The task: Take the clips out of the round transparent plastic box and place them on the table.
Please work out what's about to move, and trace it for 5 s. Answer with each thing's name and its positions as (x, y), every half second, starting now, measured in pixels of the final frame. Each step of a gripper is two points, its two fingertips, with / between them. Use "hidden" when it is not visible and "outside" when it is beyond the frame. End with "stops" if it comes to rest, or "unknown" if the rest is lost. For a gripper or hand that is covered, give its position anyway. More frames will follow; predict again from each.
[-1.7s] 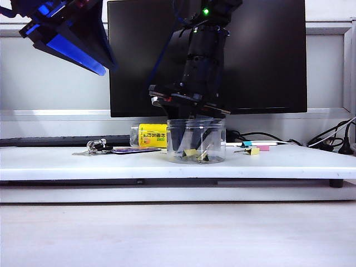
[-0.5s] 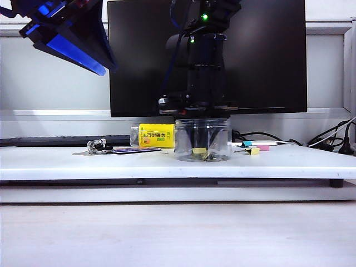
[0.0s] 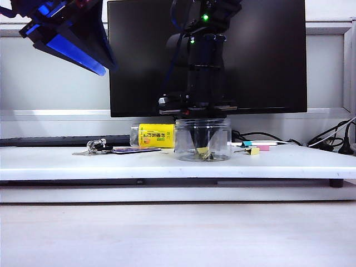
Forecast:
round transparent plastic box: (203, 140) (203, 140) (203, 140) (203, 140) (203, 140) (203, 140) (209, 140) (212, 140) (212, 141) (211, 140) (207, 140)
yellow binder clip: (202, 151) (202, 151) (202, 151) (202, 151) (202, 151) (202, 151) (208, 152) (212, 152) (213, 152) (212, 152) (208, 139)
yellow binder clip: (207, 155) (207, 155) (207, 155) (207, 155) (207, 155) (207, 156) (214, 156) (218, 156) (218, 156) (215, 156) (211, 155)
robot's left gripper: (111, 75)/(123, 72) (111, 75)/(123, 72) (111, 75)/(124, 71) (111, 75)/(123, 71) (110, 77)/(122, 73) (109, 79)/(121, 76) stops
robot's right gripper: (198, 156)/(199, 156) (198, 153)/(199, 152) (193, 138)/(201, 138) (192, 140)/(207, 139) (191, 145)/(206, 144) (193, 148)/(207, 147) (195, 156)/(210, 154) (201, 156)/(218, 154) (205, 161)/(215, 159) (205, 161)/(215, 159) (197, 144)/(206, 143)

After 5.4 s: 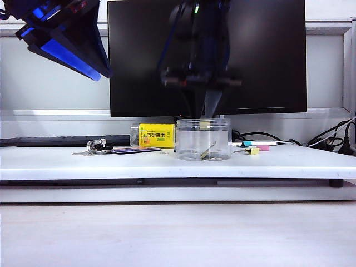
yellow binder clip: (204, 125) (213, 96) (248, 103) (257, 136) (258, 141) (261, 147) (267, 154) stops
robot's left gripper: (106, 81)/(118, 78) (111, 74)/(123, 71) (118, 72)/(130, 66) (117, 72)/(129, 67) (116, 74)/(128, 69) (116, 75)/(128, 70) (121, 70)/(133, 64) (132, 54)/(144, 47) (141, 73)/(154, 67) (139, 70)/(152, 64) (137, 67)/(149, 61)
robot's right gripper: (196, 129)/(206, 128) (205, 100)/(215, 99) (244, 108)/(253, 106) (250, 143)/(260, 141) (249, 144)/(261, 142) (250, 141)/(262, 139) (257, 138)/(271, 135) (241, 117)/(256, 117) (207, 109)/(222, 110) (199, 107)/(215, 110) (193, 122)/(209, 125)

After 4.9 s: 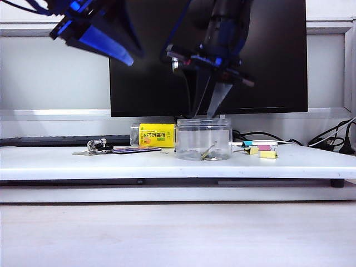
round transparent plastic box: (204, 140) (209, 139) (210, 139) (210, 139) (210, 139) (215, 139) (217, 140) (221, 140) (233, 141) (233, 141) (230, 140)
yellow binder clip: (207, 154) (212, 153) (213, 153) (213, 153) (213, 153) (220, 154) (223, 155) (227, 155) (241, 156) (241, 156) (236, 155)
robot's left gripper: (138, 64)/(150, 57) (139, 68)/(151, 60) (145, 66)/(157, 56) (144, 68)/(156, 59) (141, 73)/(154, 64) (139, 76)/(151, 68) (138, 77)/(150, 69) (138, 78)/(150, 70) (138, 78)/(150, 70) (138, 77)/(150, 69) (141, 73)/(152, 66)
robot's right gripper: (192, 121)/(208, 125) (197, 116)/(212, 119) (201, 123)/(216, 125) (202, 132)/(217, 134) (202, 135)/(217, 136) (206, 142)/(220, 143) (209, 148)/(223, 149) (215, 149)/(228, 149) (229, 163)/(240, 162) (235, 159)/(236, 159) (213, 103)/(223, 103)

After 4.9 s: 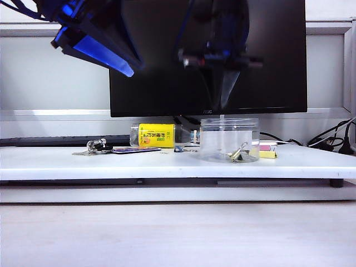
round transparent plastic box: (230, 140) (230, 140) (230, 140) (230, 140) (230, 140) (230, 140) (230, 140) (230, 140) (228, 141) (216, 141) (191, 140)
yellow binder clip: (236, 155) (236, 155) (236, 155) (236, 155) (236, 155) (236, 155) (236, 155) (236, 155) (235, 156) (224, 157) (201, 154)
robot's left gripper: (140, 75)/(151, 68) (146, 71)/(157, 63) (177, 93)/(188, 82) (187, 56)/(198, 47) (200, 93)/(207, 89) (224, 89)/(231, 87) (241, 91)/(248, 90) (244, 116)/(251, 118) (245, 119)/(251, 122) (238, 132)/(243, 136) (213, 134)/(219, 139)
robot's right gripper: (213, 110)/(223, 110) (204, 87)/(214, 89) (222, 65)/(232, 65) (251, 31)/(262, 31) (318, 28)/(330, 26) (340, 65)/(353, 64) (317, 65)/(330, 66) (322, 69)/(335, 69) (327, 91)/(340, 91) (303, 84)/(315, 85) (303, 84)/(315, 85)

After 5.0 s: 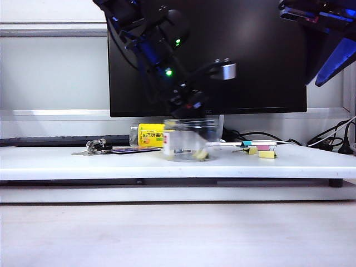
round transparent plastic box: (191, 140) (185, 140) (184, 140) (184, 140) (184, 140) (182, 140) stops
yellow binder clip: (201, 154) (195, 154) (194, 154) (194, 154) (194, 153) (193, 153) (191, 153) (189, 144) (183, 116) (180, 102) (218, 94)
robot's left gripper: (214, 134)/(220, 139) (205, 119)/(210, 121) (204, 125)/(207, 127) (207, 133)/(210, 134) (207, 136)/(209, 137) (207, 146)/(209, 147) (209, 149)/(210, 149) (204, 140)/(204, 140) (192, 120)/(192, 120) (189, 99)/(190, 99) (227, 75)/(228, 75)
robot's right gripper: (303, 84)/(315, 85) (303, 84)/(315, 85) (303, 84)/(315, 85) (310, 106)/(322, 108) (302, 102)/(314, 104) (302, 102)/(314, 104) (302, 102)/(314, 104) (302, 102)/(314, 104) (301, 102)/(313, 103) (300, 101)/(312, 103) (317, 83)/(329, 85)

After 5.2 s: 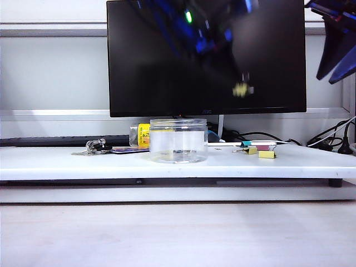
yellow binder clip: (241, 89) (234, 132) (231, 149) stops
robot's left gripper: (249, 76)/(250, 76) (247, 121)/(248, 121) (241, 124)/(244, 125) (232, 73)/(237, 73) outside outside outside outside outside outside outside
robot's right gripper: (318, 78)/(330, 82) (316, 78)/(328, 81) (314, 77)/(326, 81) (307, 73)/(318, 77) (311, 14)/(320, 19) (353, 4)/outside outside outside outside outside outside

